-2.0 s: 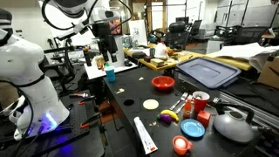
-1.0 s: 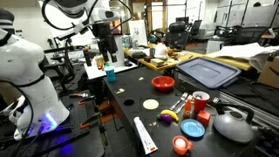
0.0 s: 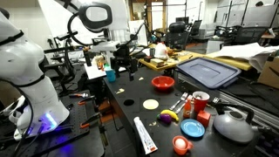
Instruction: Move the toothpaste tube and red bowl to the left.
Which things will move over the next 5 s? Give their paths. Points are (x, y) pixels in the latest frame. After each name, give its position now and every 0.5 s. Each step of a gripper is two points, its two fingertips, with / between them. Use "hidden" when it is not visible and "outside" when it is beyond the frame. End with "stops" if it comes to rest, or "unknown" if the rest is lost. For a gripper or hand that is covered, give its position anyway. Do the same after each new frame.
gripper: (132, 80)/(119, 78) (139, 94)/(124, 91) (143, 109)/(127, 104) (149, 117)/(132, 112) (155, 123)/(137, 118) (157, 125)/(140, 121) (155, 125)/(137, 122) (152, 126)/(135, 122) (151, 126)/(133, 122) stops

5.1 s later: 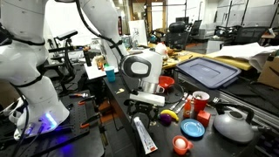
white toothpaste tube: (145, 136) (140, 137) (139, 128) (143, 106) (141, 92) (139, 78) (138, 74) (135, 71) (129, 69) (126, 68) (124, 68)
gripper: (148, 127)/(132, 123) (143, 128)/(136, 126) (143, 122)/(141, 122) (147, 98)/(145, 98) (145, 81)/(143, 81) (142, 72)/(141, 72) (141, 70)/(140, 70) (139, 67)/(138, 67) (132, 64)/(131, 64) (128, 63)/(127, 63) (124, 64)/(123, 64)

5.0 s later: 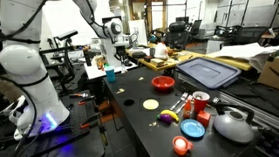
white toothpaste tube: (124, 68) (124, 68) (124, 70) (123, 74) stops
gripper: (124, 64)/(123, 64) (121, 66)/(120, 66) (122, 64)/(121, 64) (121, 63)/(118, 64) (126, 59)/(119, 62) (134, 57)/(125, 60) (142, 57)/(132, 59) (154, 64)/(144, 64) (155, 70)/(145, 70) (155, 75)/(145, 74) (159, 80)/(149, 78)

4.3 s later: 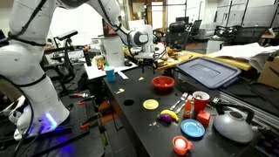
red bowl: (163, 83) (163, 83) (163, 83) (163, 83) (162, 82) (159, 83) (158, 81) stops
gripper: (154, 74)/(144, 73) (158, 78)/(148, 77) (159, 81)/(149, 79) (155, 78)/(146, 75) (155, 80)/(146, 77) (156, 80)/(147, 77) (155, 77)/(146, 74) (153, 78)/(144, 75) (157, 79)/(148, 76) (164, 77)/(155, 74) (158, 83)/(152, 80)

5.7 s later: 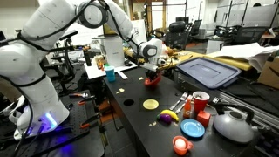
red bowl: (153, 80) (150, 80) (147, 79) (145, 78) (141, 75) (134, 74) (132, 73) stops
gripper: (151, 84)/(151, 84) (147, 79)/(147, 79) (144, 78)/(144, 78) (142, 77)/(142, 77) (137, 77)/(137, 77) (132, 77)/(132, 77) (130, 76)/(130, 76) (130, 75)/(130, 75) (131, 73)/(131, 73) (132, 73)/(132, 73) (134, 72)/(134, 72)

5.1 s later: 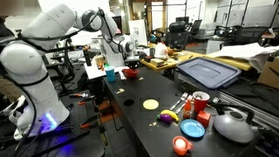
gripper: (134, 72)/(134, 72) (136, 71)/(136, 71) (136, 70)/(136, 70) (134, 69)/(134, 69) (132, 68)/(132, 68) (135, 68)/(135, 68) (146, 62)/(146, 62) (148, 58)/(148, 58) (143, 57)/(143, 57) (136, 57)/(136, 57) (131, 60)/(131, 60)

